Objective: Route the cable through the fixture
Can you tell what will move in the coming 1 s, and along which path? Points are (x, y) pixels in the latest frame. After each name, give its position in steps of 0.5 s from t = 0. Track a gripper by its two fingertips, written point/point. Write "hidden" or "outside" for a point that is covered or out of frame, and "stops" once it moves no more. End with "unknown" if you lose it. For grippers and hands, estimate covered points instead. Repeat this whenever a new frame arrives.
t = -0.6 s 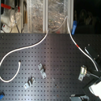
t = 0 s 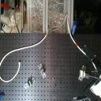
white cable with red mark: (43, 41) (42, 41) (41, 41)
robot's right gripper: (94, 70)/(94, 69) (84, 67)/(84, 66) (77, 68)/(77, 67)

